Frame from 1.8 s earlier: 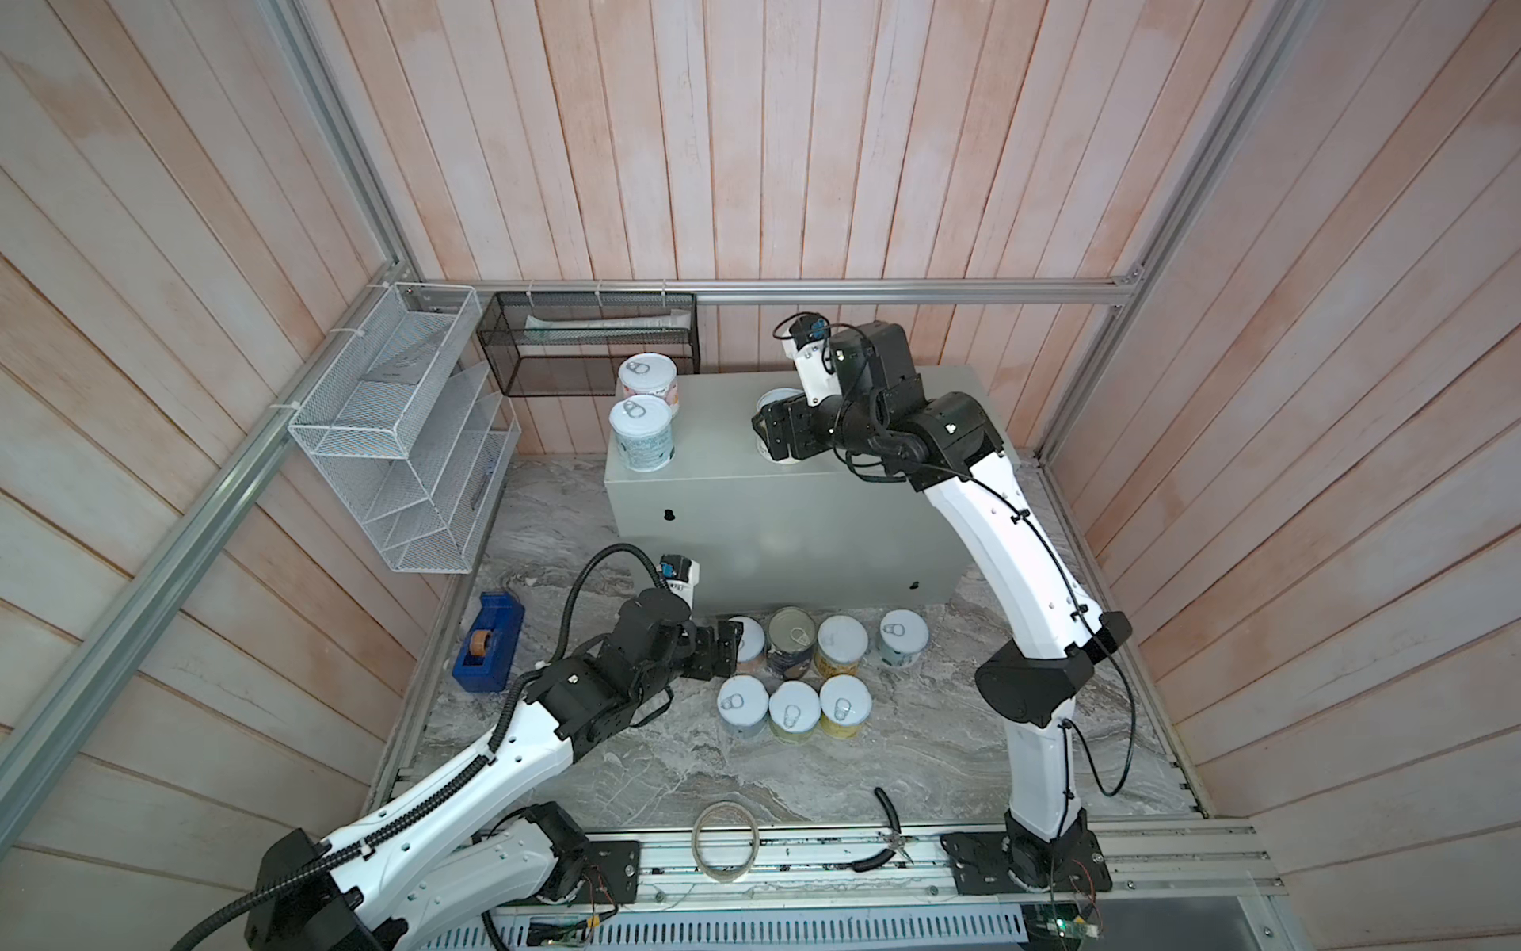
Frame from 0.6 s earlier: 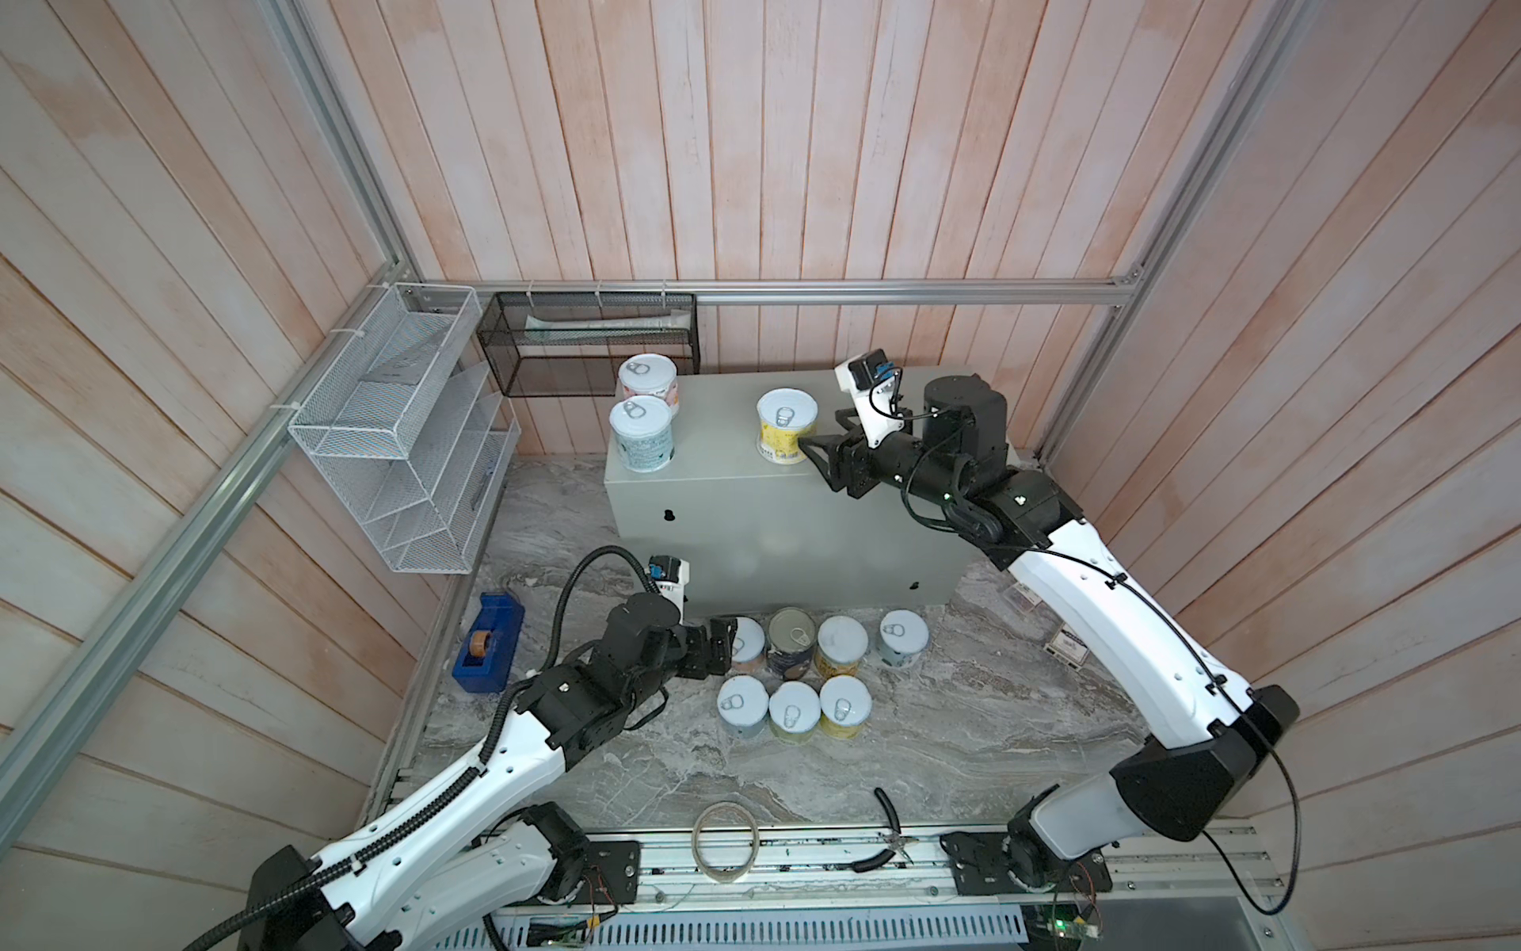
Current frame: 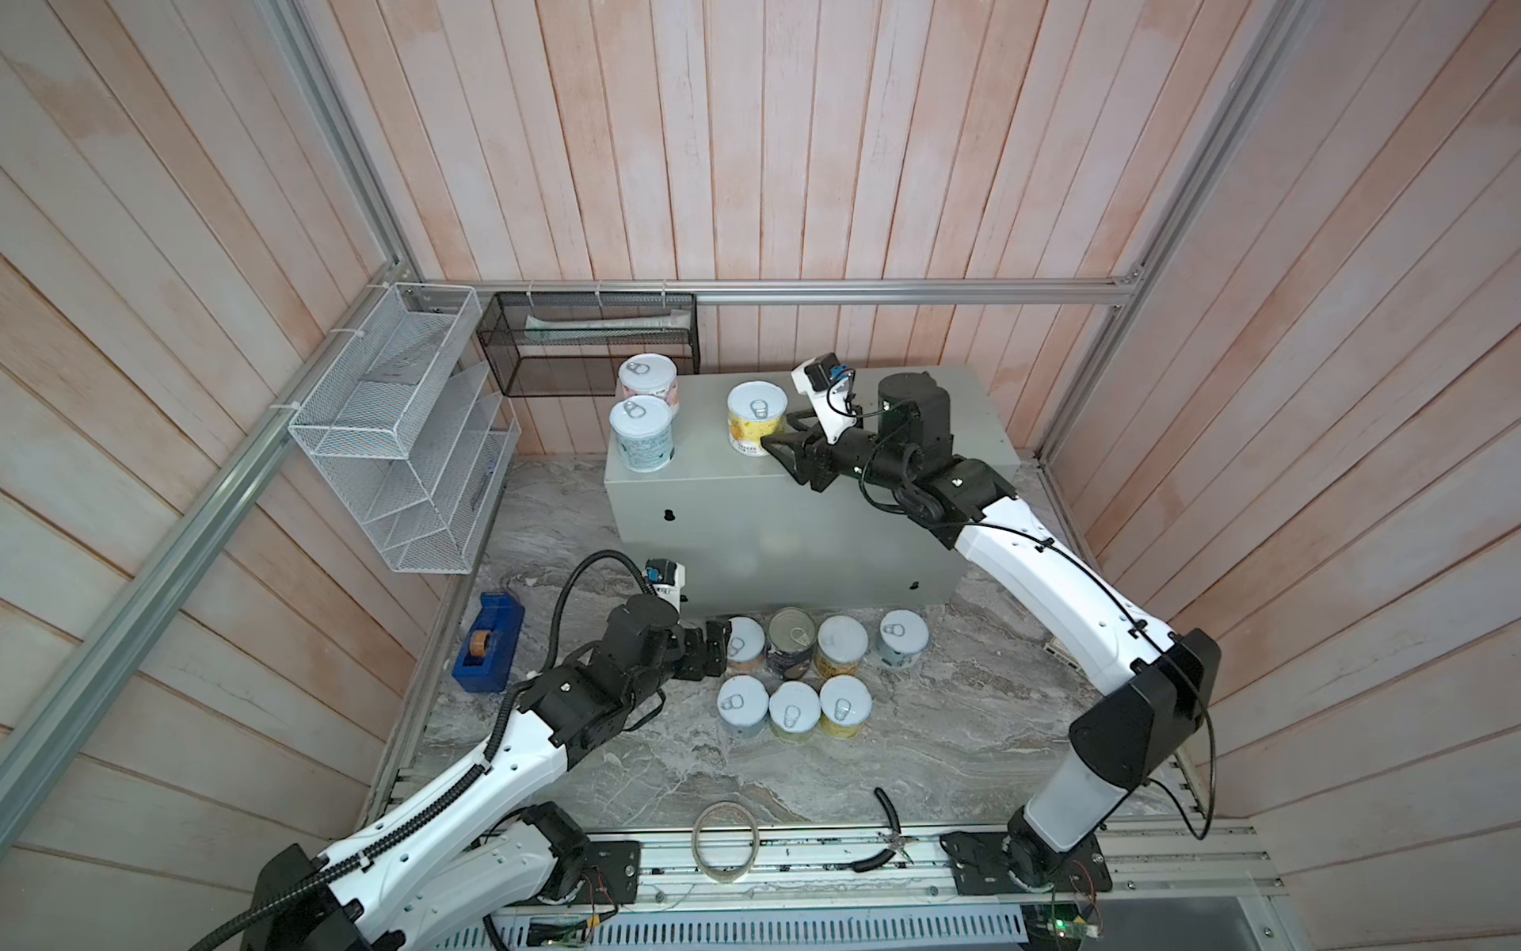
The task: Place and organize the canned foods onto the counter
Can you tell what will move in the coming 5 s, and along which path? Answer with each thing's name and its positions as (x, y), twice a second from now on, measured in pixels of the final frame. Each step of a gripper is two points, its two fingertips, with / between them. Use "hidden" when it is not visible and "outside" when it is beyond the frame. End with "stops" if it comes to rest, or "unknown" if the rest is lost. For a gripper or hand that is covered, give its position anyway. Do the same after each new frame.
yellow can with white lid: (756, 418) (727, 402) (715, 395) stops
robot's left gripper: (673, 623)/(730, 627) (668, 622)/(724, 625) (664, 624)/(720, 625) (664, 628)/(719, 630) (665, 649)/(723, 653) (689, 698)/(749, 709) (700, 711)/(759, 721) (708, 712)/(767, 723) (712, 703)/(770, 714) (724, 696)/(768, 704) (707, 701)/(753, 711)
robot's right gripper: (762, 441)/(785, 421) (731, 415)/(753, 396) (716, 405)/(738, 388) (708, 402)/(731, 385) (738, 409)/(782, 383) (820, 552)/(869, 528) (827, 575)/(876, 554) stops

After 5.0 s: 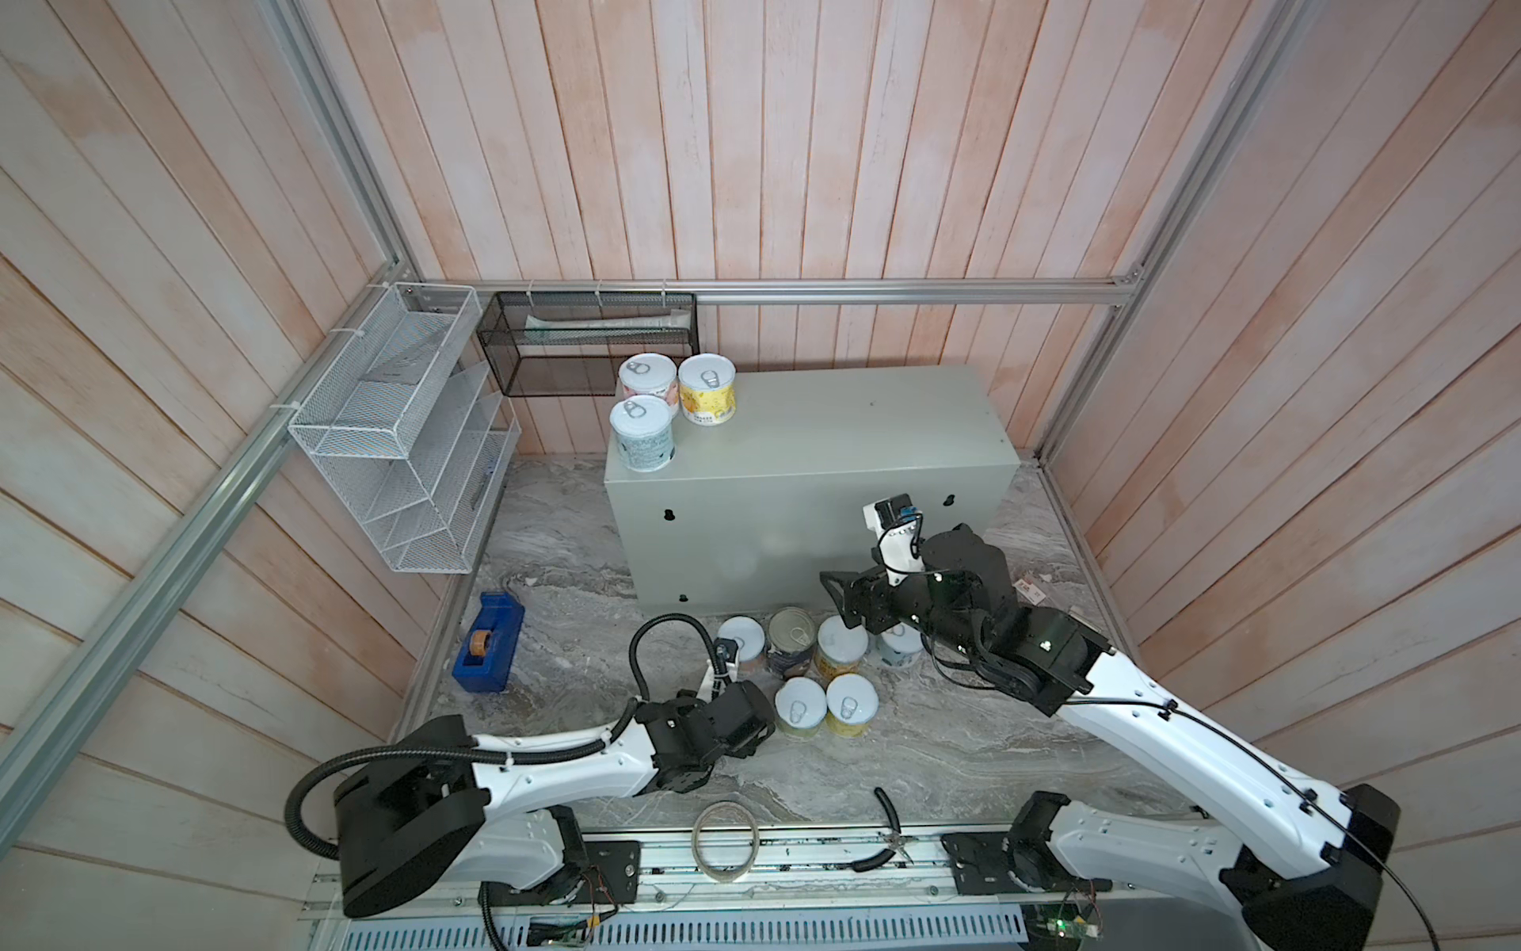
light blue can with white lid: (744, 701) hidden hidden hidden hidden hidden (756, 440) (756, 440) (756, 440) (753, 438) (737, 434)
robot's left gripper: (707, 701)/(753, 711) (742, 639)/(794, 654) (757, 554)/(811, 575) (758, 474)/(812, 491) (737, 441)/(790, 452) (733, 430)/(790, 439) (724, 396)/(794, 406) (684, 336)/(768, 345) (665, 464)/(744, 482) (654, 586)/(720, 594) (673, 606)/(735, 611)
robot's right gripper: (822, 575)/(870, 555) (855, 546)/(905, 529) (881, 523)/(933, 508) (893, 498)/(947, 482) (892, 476)/(948, 459) (879, 470)/(933, 451) (873, 472)/(925, 452) (865, 477)/(909, 456) (826, 466)/(860, 443) (773, 463)/(800, 437) (740, 456)/(762, 429)

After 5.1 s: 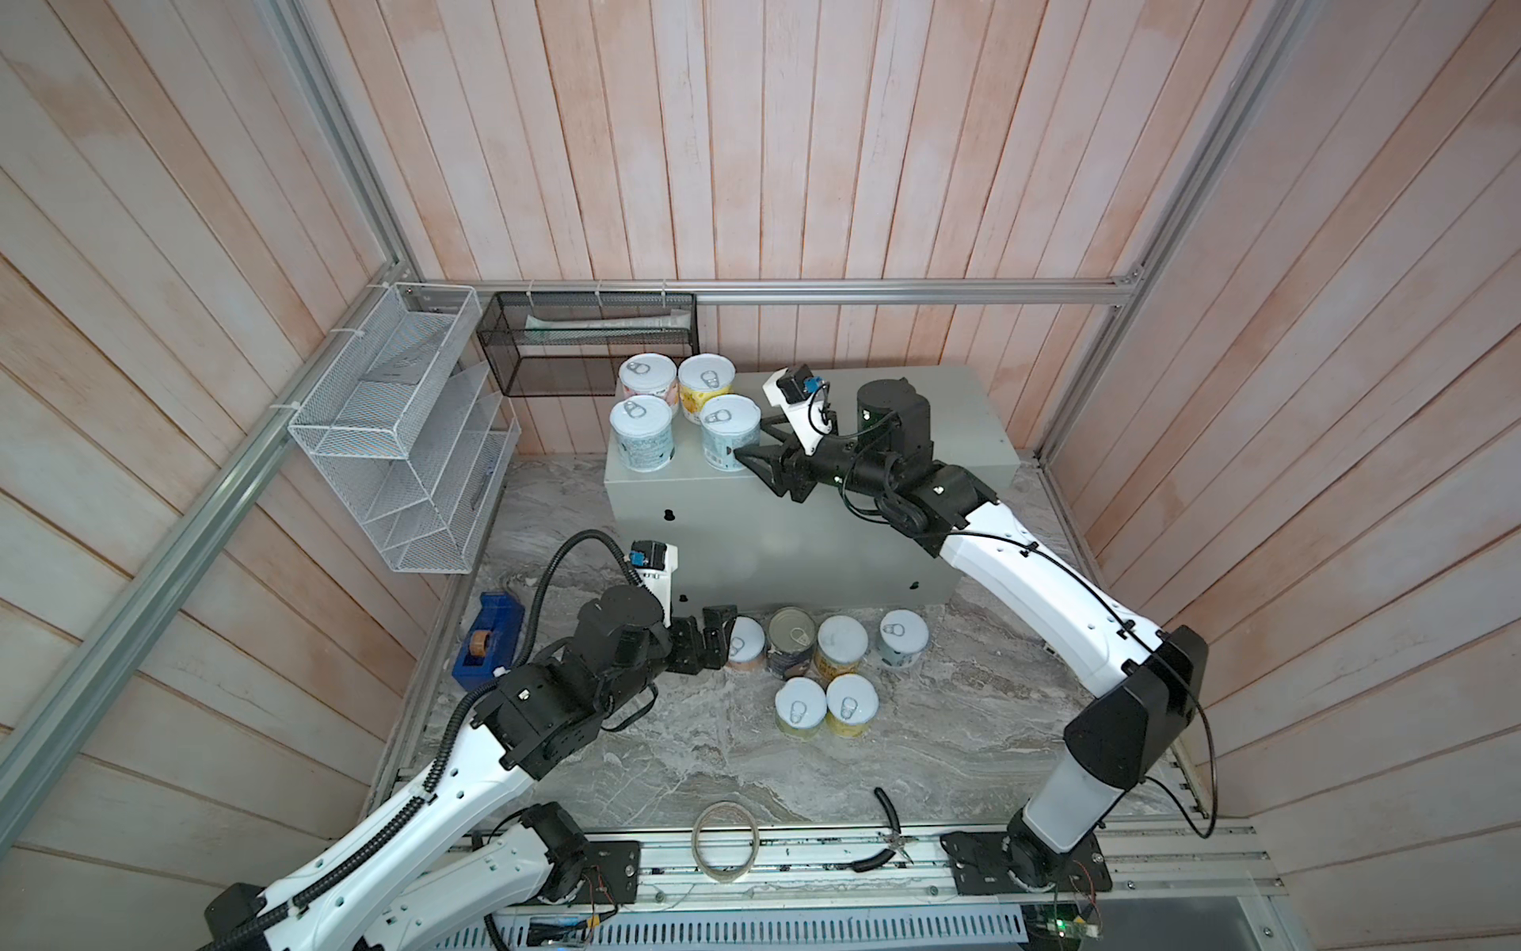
robot's left gripper: (674, 606)/(735, 612) (676, 609)/(738, 614) (676, 609)/(737, 614) (669, 621)/(732, 621) (674, 645)/(735, 649) (686, 665)/(745, 670) (683, 680)/(740, 684) stops
robot's right gripper: (734, 454)/(757, 428) (717, 447)/(739, 421) (708, 452)/(730, 424) (782, 449)/(826, 416) (832, 593)/(876, 570) (831, 685)/(873, 665) (835, 705)/(877, 690) (840, 725)/(885, 712) (831, 715)/(877, 700) (827, 698)/(870, 684) (827, 691)/(868, 680)

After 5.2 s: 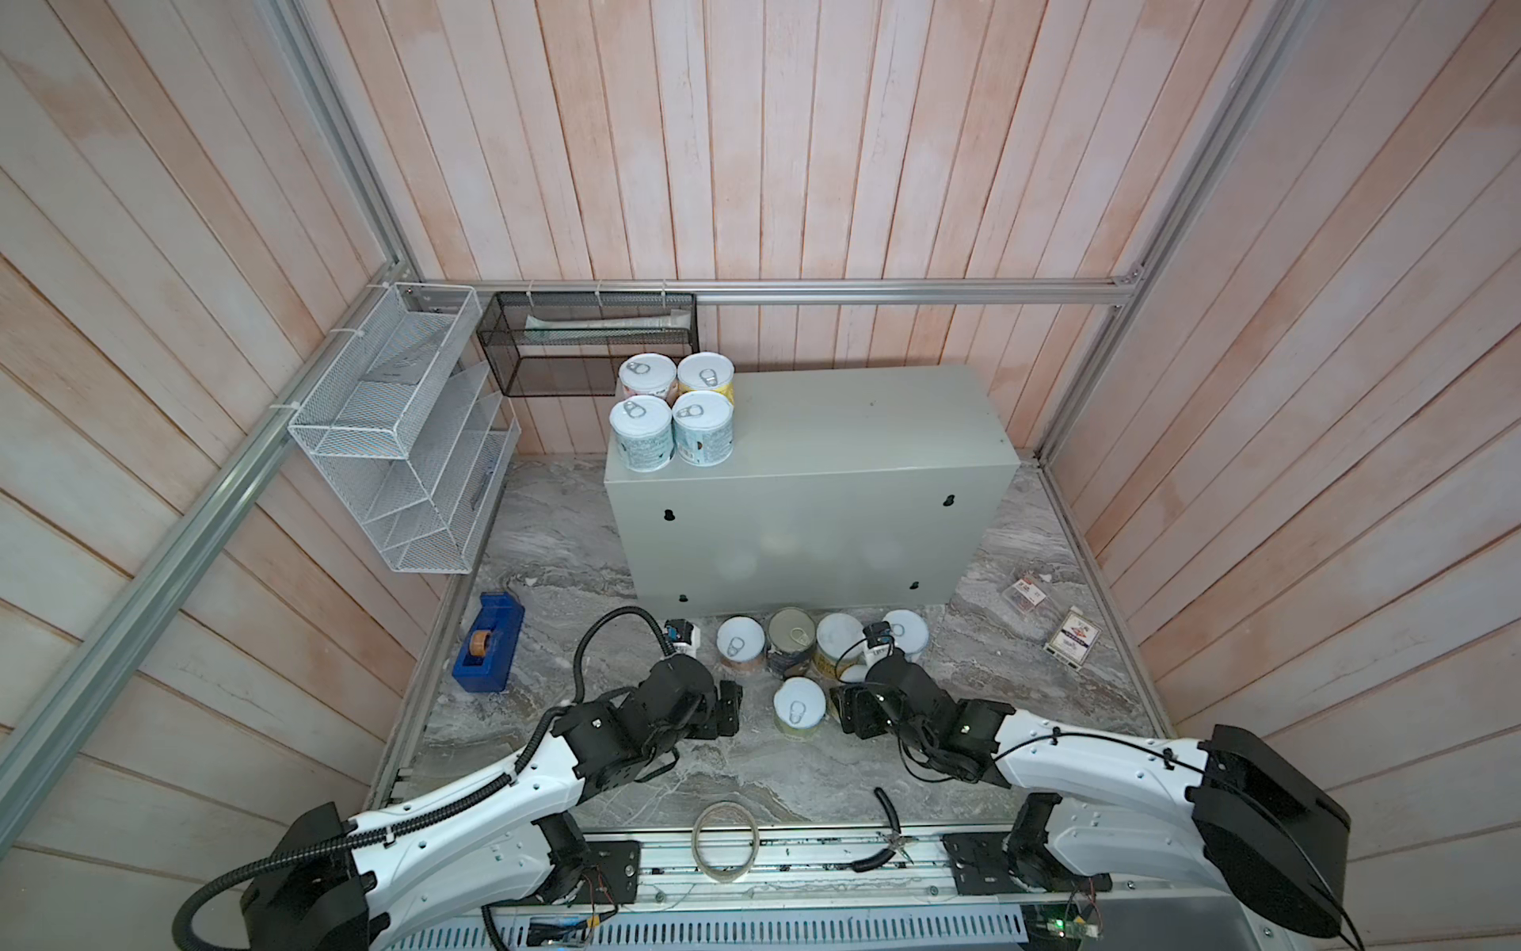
yellow can with white lid: (853, 697) (853, 697) (853, 697) (850, 694) (847, 668) (843, 643) (844, 591) (828, 526) (812, 461) (805, 434) (804, 433)
robot's right gripper: (833, 692)/(875, 682) (835, 693)/(876, 683) (833, 693)/(875, 683) (830, 705)/(880, 693) (833, 700)/(875, 691) (827, 691)/(869, 679) (828, 593)/(875, 576) (810, 505)/(861, 485) (783, 452)/(832, 432) (775, 443)/(823, 424) (774, 440)/(821, 422)

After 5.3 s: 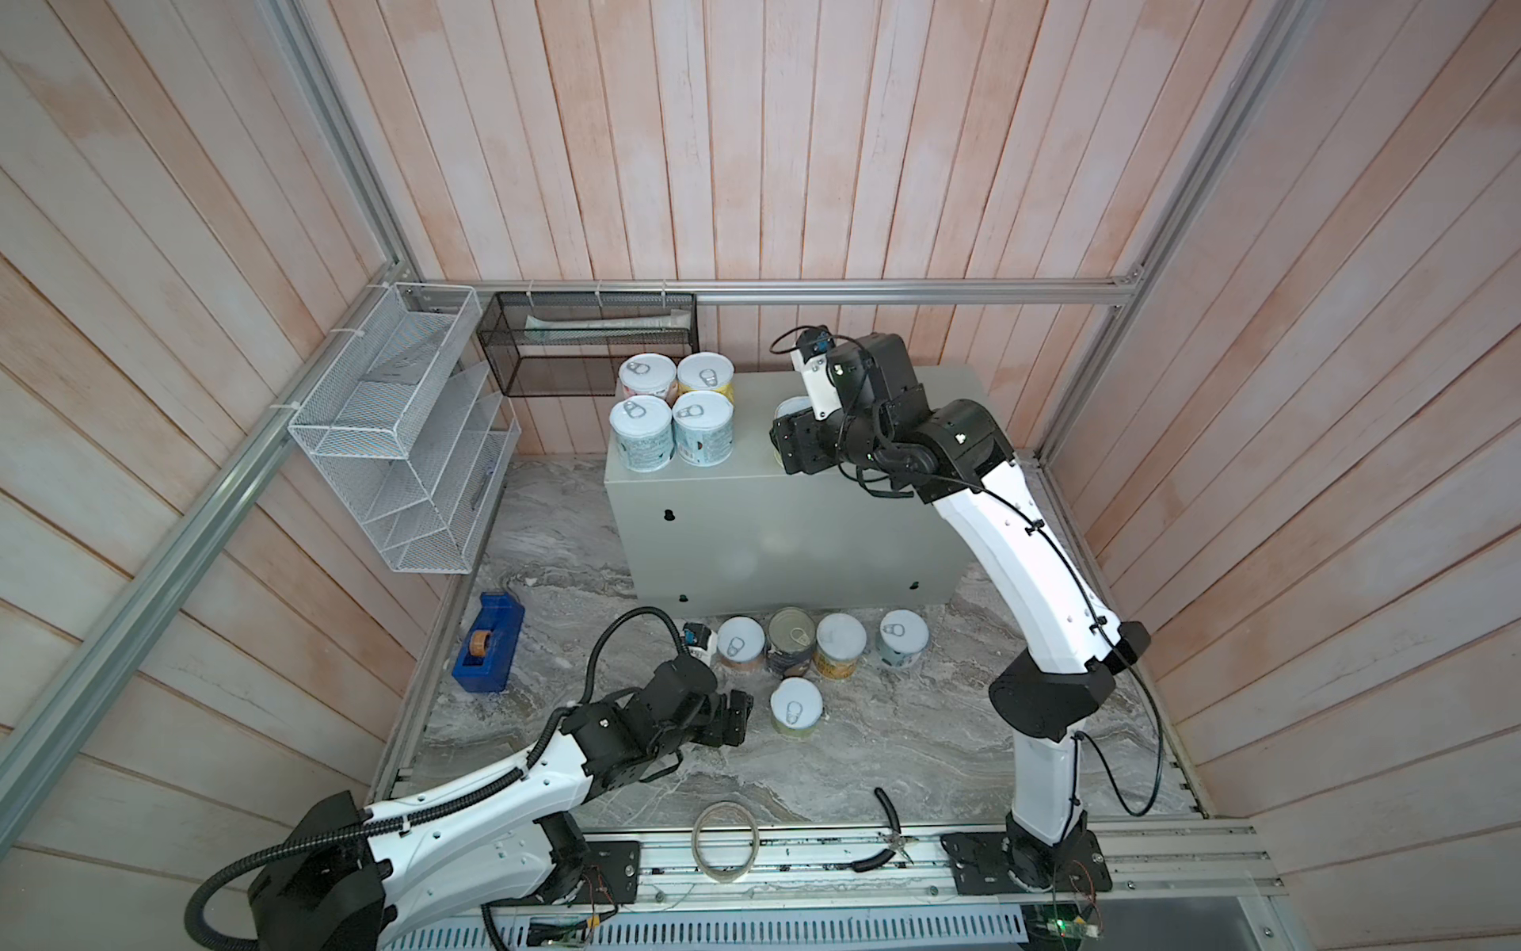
yellow can with white lid: (803, 433) (803, 433) (803, 433) (803, 433) (791, 418) (780, 404) (770, 392) stops
robot's left gripper: (698, 692)/(752, 703) (694, 690)/(749, 700) (696, 675)/(750, 683) (681, 654)/(734, 656) (683, 660)/(735, 663) (681, 664)/(733, 666) (680, 665)/(732, 667) (680, 666)/(731, 668) (677, 665)/(729, 667) (670, 666)/(726, 666) (687, 666)/(745, 679)
robot's right gripper: (771, 436)/(824, 416) (769, 407)/(829, 386) (832, 436)/(871, 417) (805, 458)/(837, 439) (788, 444)/(816, 429) (776, 423)/(802, 409) (766, 409)/(792, 396) (760, 404)/(786, 392) (759, 403)/(786, 390) (785, 422)/(821, 405) (812, 548)/(854, 525)

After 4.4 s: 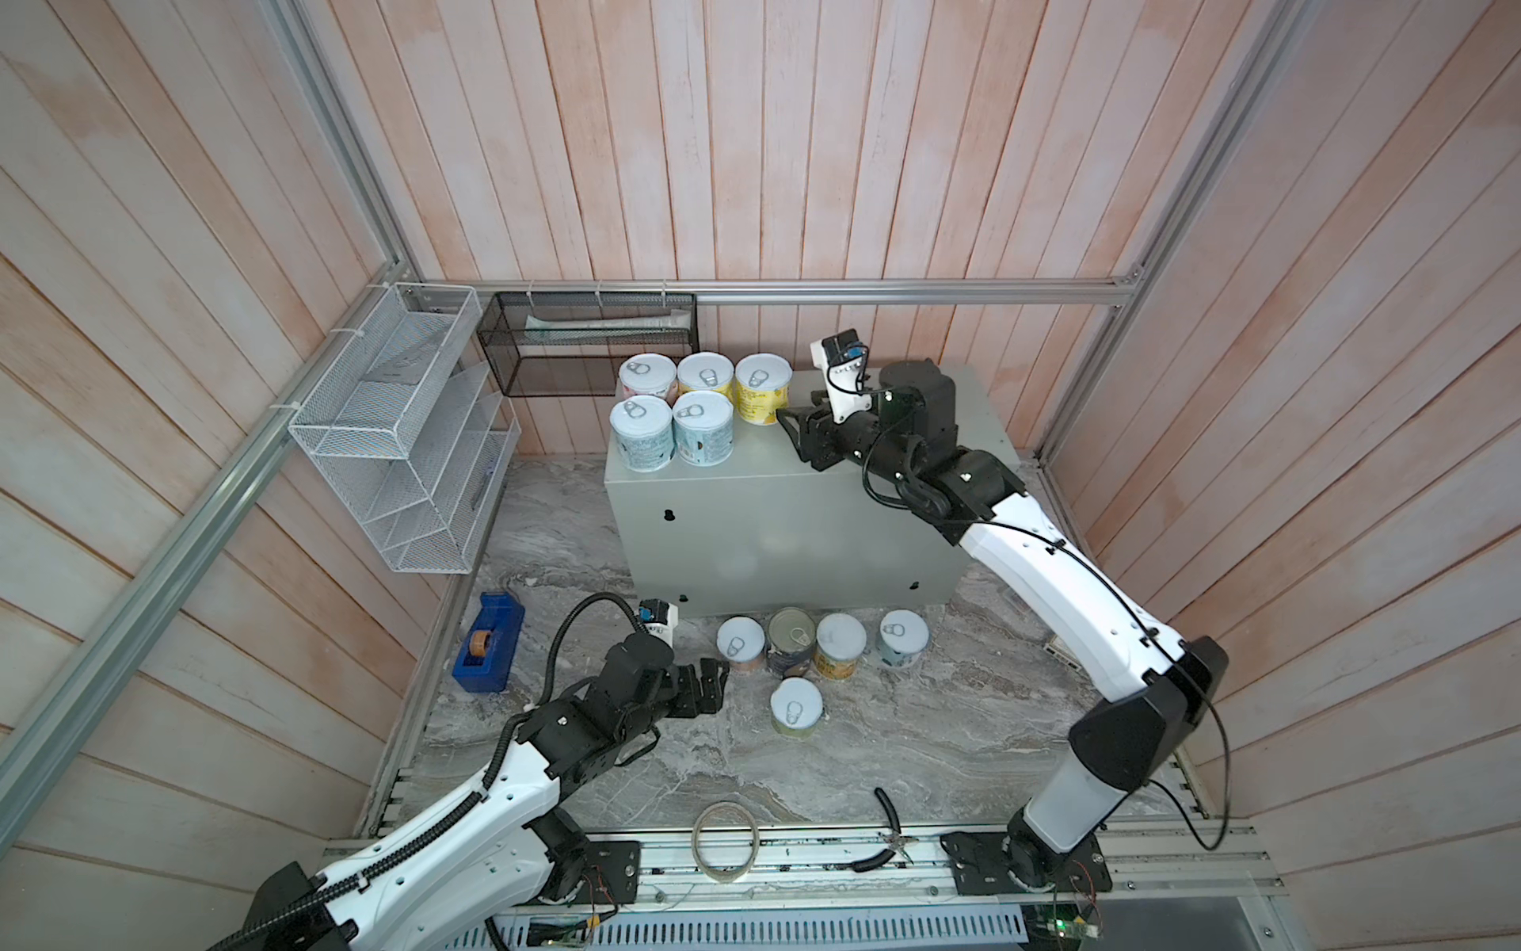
green can with white lid: (796, 708) (796, 708) (796, 708) (796, 708) (796, 708) (796, 708) (796, 708) (792, 712) (793, 711) (813, 604) (838, 505)
robot's left gripper: (671, 667)/(727, 667) (678, 661)/(736, 670) (718, 694)/(778, 715) (701, 713)/(758, 725) (699, 718)/(756, 728) (699, 720)/(756, 728) (699, 720)/(754, 727) (698, 718)/(754, 724) (691, 711)/(745, 717) (687, 713)/(742, 720) (698, 705)/(756, 718)
robot's right gripper: (775, 414)/(807, 399) (820, 504)/(863, 483) (826, 647)/(873, 625) (803, 726)/(848, 698) (786, 735)/(829, 703) (772, 730)/(814, 699) (767, 721)/(802, 694) (764, 722)/(798, 696) (764, 737)/(797, 706) (774, 627)/(814, 600) (797, 532)/(843, 507)

